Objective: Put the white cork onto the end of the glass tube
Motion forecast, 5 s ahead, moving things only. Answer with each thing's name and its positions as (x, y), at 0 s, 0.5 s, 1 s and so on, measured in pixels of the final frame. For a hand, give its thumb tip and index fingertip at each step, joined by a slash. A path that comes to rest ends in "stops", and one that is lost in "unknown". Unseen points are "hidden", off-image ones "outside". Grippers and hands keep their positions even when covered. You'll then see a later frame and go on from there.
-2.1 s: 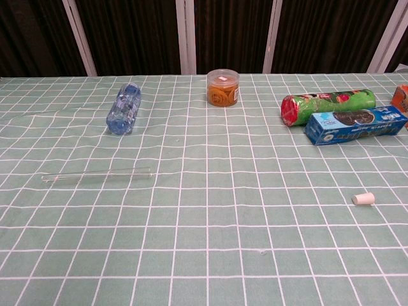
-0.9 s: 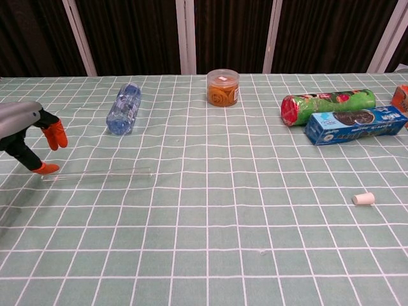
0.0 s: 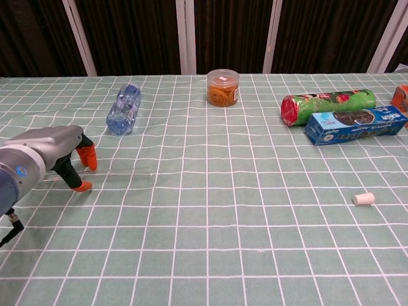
clear glass tube: (96, 175) (96, 175) (96, 175) (103, 163) (112, 146) (119, 133) (133, 117) (141, 90) (137, 78) (129, 79) (127, 78)
left robot hand: (91, 185)/(86, 166) (97, 184)/(91, 166) (100, 183)/(92, 166) (106, 170)/(99, 155) (113, 152)/(108, 140) (118, 140)/(113, 131) (131, 124)/(126, 118) (137, 98)/(133, 92) (132, 86)/(129, 80) (124, 87)/(121, 81) (122, 86)/(119, 80)
right robot hand: outside outside outside outside outside outside outside outside (402, 179)/(390, 154) (390, 205)/(374, 183) (382, 206)/(372, 187)

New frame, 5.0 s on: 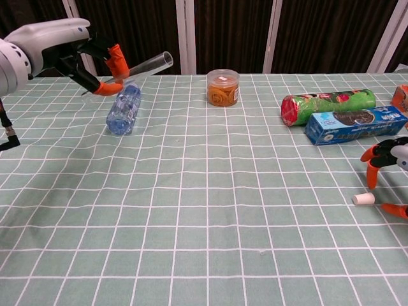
clear glass tube: (127, 78) (124, 76) (121, 76) (119, 76) (122, 77) (138, 78) (174, 83) (205, 97) (208, 100) (216, 102) (214, 105)
white cork: (363, 199) (363, 199) (363, 199) (364, 199) (367, 192) (375, 143) (373, 59) (344, 27) (324, 35) (315, 41) (306, 45)
left robot hand: (122, 86)/(119, 80) (120, 84)/(117, 79) (117, 84)/(114, 78) (116, 84)/(112, 78) (119, 86)/(115, 80) (134, 86)/(129, 80) (170, 91)/(163, 85) (205, 104)/(201, 96) (209, 106)/(206, 99) (217, 109)/(213, 102) (215, 111)/(211, 104)
right robot hand: (382, 206)/(372, 187) (376, 207)/(368, 190) (372, 207)/(366, 191) (370, 207)/(365, 193) (370, 199)/(369, 186) (378, 151)/(378, 137) (375, 69)/(377, 52) (347, 37)/(347, 19) (327, 44)/(325, 27) (318, 49)/(316, 33) (310, 53)/(308, 37)

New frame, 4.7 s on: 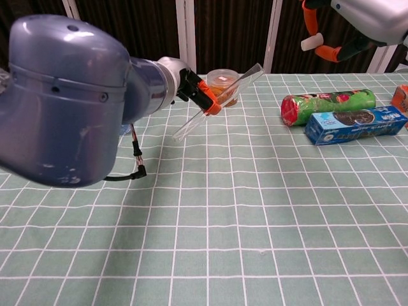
clear glass tube: (218, 103) (211, 106) (215, 108) (220, 110) (222, 112) (223, 112) (224, 111) (223, 110) (223, 111) (225, 112) (227, 113)
white cork: (312, 42) (302, 47) (294, 56) (285, 64) (280, 68) (282, 70) (281, 73) (278, 75) (278, 75) (280, 73) (280, 73)
left robot hand: (219, 110)/(215, 103) (212, 111)/(209, 104) (217, 114)/(213, 106) (222, 115)/(218, 108) (224, 118)/(221, 110) (225, 117)/(221, 110) (225, 116)/(222, 109) (225, 115)/(221, 108) (226, 117)/(222, 110) (227, 117)/(223, 110) (229, 118)/(225, 111)
right robot hand: (316, 50)/(314, 34) (306, 55)/(304, 39) (297, 63)/(295, 49) (289, 71)/(286, 57) (284, 75)/(281, 61) (288, 77)/(283, 63) (286, 79)/(282, 65) (283, 82)/(279, 68) (283, 82)/(279, 68) (285, 79)/(281, 66) (285, 80)/(281, 66)

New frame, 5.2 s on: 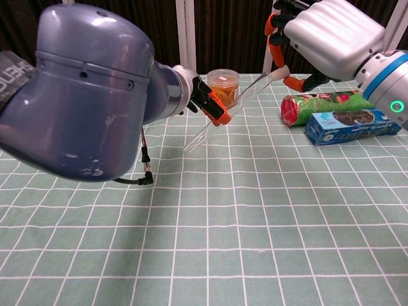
clear glass tube: (228, 113) (230, 114) (233, 112) (234, 109) (233, 108) (229, 102) (217, 100) (212, 99) (202, 95) (186, 104) (172, 137)
white cork: (280, 73) (280, 75) (280, 77) (282, 76) (284, 74) (283, 78) (275, 94) (271, 94) (258, 91) (243, 101) (230, 140)
left robot hand: (230, 119)/(226, 112) (232, 120)/(227, 112) (237, 118)/(232, 110) (238, 115)/(233, 107) (238, 113)/(234, 105) (234, 107)/(231, 99) (225, 105)/(221, 95) (219, 104)/(214, 94) (205, 101)/(201, 91) (187, 109)/(183, 100) (173, 141)/(164, 134)
right robot hand: (284, 80)/(280, 66) (285, 81)/(280, 68) (282, 84)/(279, 71) (285, 82)/(280, 69) (284, 83)/(266, 57) (286, 83)/(263, 48) (290, 84)/(265, 49) (294, 84)/(270, 47) (313, 80)/(287, 39) (345, 70)/(321, 26) (363, 49)/(343, 3)

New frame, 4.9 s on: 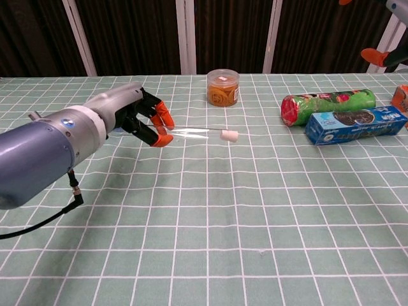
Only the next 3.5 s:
clear glass tube: (171, 133) (174, 150) (180, 159) (175, 163) (170, 168) (167, 173) (167, 177) (167, 177)
white cork: (229, 136) (231, 156) (238, 167) (234, 171) (230, 174) stops
left robot hand: (172, 138)/(164, 131) (176, 155)/(167, 147) (185, 165)/(175, 154) (181, 169)/(171, 157) (173, 173)/(164, 162) (164, 169)/(157, 156) (136, 138)/(132, 114) (102, 98)/(101, 64)
right robot hand: (361, 53)/(340, 3) (369, 35)/(354, 0) (372, 26)/(358, 0) (373, 28)/(360, 0) (375, 31)/(362, 0) (380, 33)/(368, 0) (384, 33)/(373, 0) outside

